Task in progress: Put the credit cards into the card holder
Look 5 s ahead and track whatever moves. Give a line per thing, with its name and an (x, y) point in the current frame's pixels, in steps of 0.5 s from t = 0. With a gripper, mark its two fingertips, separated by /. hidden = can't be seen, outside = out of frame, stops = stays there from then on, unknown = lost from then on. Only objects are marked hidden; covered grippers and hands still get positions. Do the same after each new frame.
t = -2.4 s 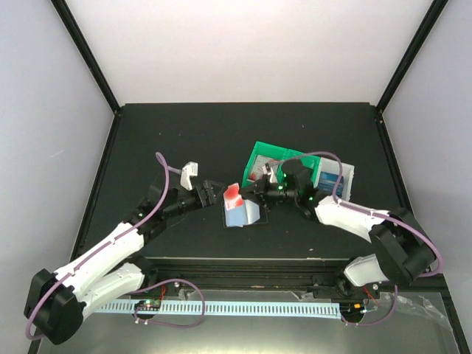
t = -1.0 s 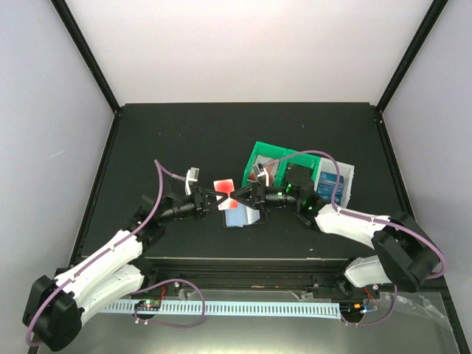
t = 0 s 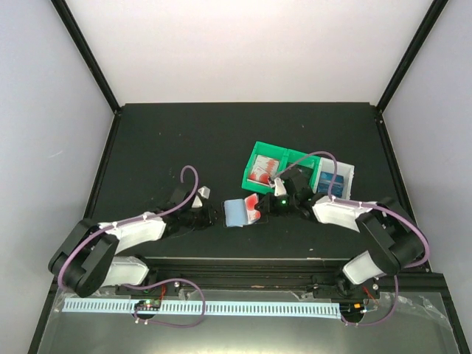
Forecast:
red and white credit card: (252, 209) (250, 208) (248, 207) (246, 210) (241, 211) (238, 212) (235, 213) (233, 213) stops
right gripper: (254, 206)/(255, 209) (252, 206)/(252, 208) (249, 206)/(250, 208) (248, 209)/(248, 211) (242, 211)/(243, 213) (238, 212)/(238, 214) (233, 212)/(234, 215) (234, 210)/(234, 216) (234, 207)/(235, 217) stops

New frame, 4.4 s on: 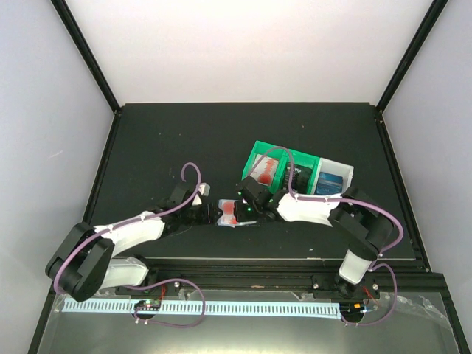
red and white credit card: (230, 212) (230, 212) (230, 212) (230, 212) (230, 212) (232, 212) (234, 211) (244, 212) (248, 213) stops
left gripper: (223, 212)/(222, 215) (224, 214)/(223, 217) (225, 215)/(224, 218) (224, 215)/(223, 218) (222, 216)/(222, 219) (228, 215)/(228, 218) (237, 214)/(237, 217) (248, 214)/(248, 217) (251, 213)/(250, 217) (239, 202)/(236, 208) (220, 196)/(218, 205)
right gripper: (235, 205)/(235, 218) (232, 206)/(234, 218) (232, 206)/(234, 218) (232, 206)/(234, 218) (233, 206)/(234, 218) (240, 206)/(240, 218) (248, 206)/(249, 218) (258, 203)/(258, 215) (262, 198)/(262, 208) (265, 176)/(270, 186) (247, 177)/(256, 187)

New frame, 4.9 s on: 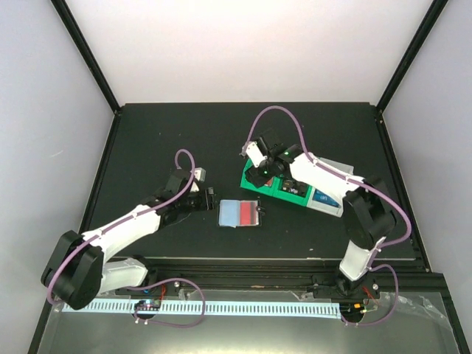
red and white credit card: (263, 173) (263, 174) (263, 175) (263, 175) (262, 176) (262, 176) (261, 177) (259, 179) (264, 180) (274, 210) (269, 202)
left gripper: (220, 196)/(218, 205) (219, 197)/(217, 206) (218, 198)/(217, 206) (218, 199)/(217, 207) (218, 199)/(217, 207) (218, 199)/(217, 207) (218, 200)/(217, 208) (218, 200)/(217, 208) (218, 200)/(217, 208) (219, 204)/(218, 211) (221, 206)/(220, 211)
right gripper: (247, 176)/(256, 187) (245, 180)/(254, 191) (245, 182)/(255, 192) (247, 181)/(256, 191) (248, 179)/(258, 188) (250, 176)/(260, 187) (251, 175)/(260, 185) (254, 172)/(260, 182) (263, 174)/(265, 178) (273, 205)/(275, 210) (268, 197)/(270, 201)

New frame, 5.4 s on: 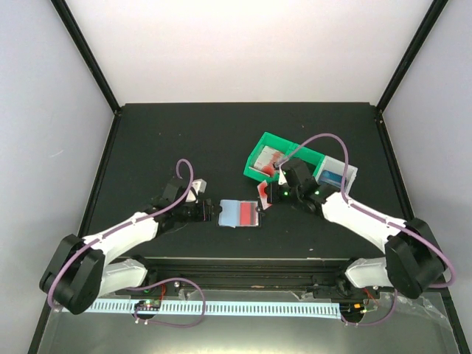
red and white credit card: (264, 195) (248, 205) (234, 211) (231, 210) (228, 209) (226, 210) (225, 211) (227, 210) (229, 204) (228, 201) (224, 204)
left gripper: (222, 208)/(221, 212) (223, 213)/(222, 216) (222, 217)/(221, 220) (221, 217)/(221, 220) (221, 218)/(220, 220) (219, 216)/(218, 219) (218, 213)/(218, 216) (220, 210)/(219, 213) (225, 204)/(223, 208) stops
right gripper: (265, 190)/(265, 194) (249, 200)/(249, 203) (235, 206)/(236, 209) (232, 206)/(232, 209) (228, 205)/(229, 208) (225, 206)/(226, 209) (223, 206)/(224, 209) (226, 205)/(227, 208) (229, 198)/(230, 201) (232, 195)/(235, 200) (237, 198)/(244, 207)

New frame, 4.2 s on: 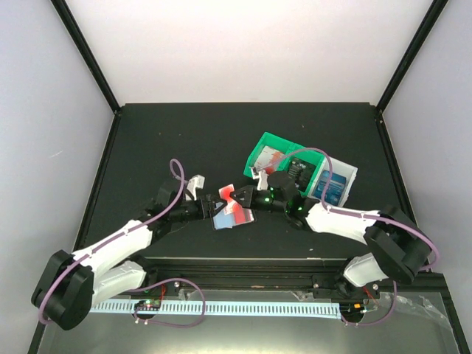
red and white credit card: (229, 200) (226, 202) (223, 205) (224, 208) (227, 209) (229, 209) (231, 210) (232, 211) stops
left gripper: (227, 201)/(226, 205) (224, 202)/(224, 206) (222, 203)/(221, 206) (223, 206)/(223, 209) (225, 206)/(225, 209) (228, 206)/(228, 209) (229, 208)/(229, 210) (230, 209)/(230, 211) (232, 210)/(231, 212) stops
right gripper: (229, 193)/(230, 196) (234, 196)/(239, 203) (239, 199)/(248, 210) (238, 199)/(247, 211) (237, 198)/(246, 211) (235, 196)/(244, 211) (238, 198)/(245, 213) (242, 200)/(246, 215) (245, 202)/(246, 217) stops

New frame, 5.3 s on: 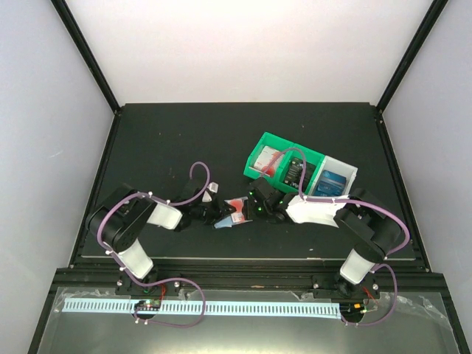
red and white credit card: (237, 211) (235, 212) (227, 215) (224, 215) (226, 214) (228, 214) hidden hidden hidden hidden hidden
black card holder with clear sleeves: (232, 212) (229, 213) (218, 215) (216, 215) (217, 215) (218, 215) (212, 216) (206, 218) stops
left gripper: (236, 209)/(235, 212) (240, 207)/(239, 210) (237, 209)/(234, 212) (227, 209)/(225, 215) (230, 210)/(228, 215) (233, 211)/(231, 216) (210, 207)/(210, 214) (187, 203)/(188, 212) (183, 201)/(183, 211) (186, 201)/(185, 210) (187, 201)/(186, 210)
right gripper: (244, 201)/(245, 218) (245, 202)/(245, 218) (241, 206)/(242, 220) (238, 208)/(240, 220) (236, 208)/(238, 221) (235, 209)/(236, 222) (210, 207)/(211, 219) (184, 205)/(185, 216) (178, 204)/(179, 215) (182, 204)/(184, 213) (183, 205)/(186, 213)

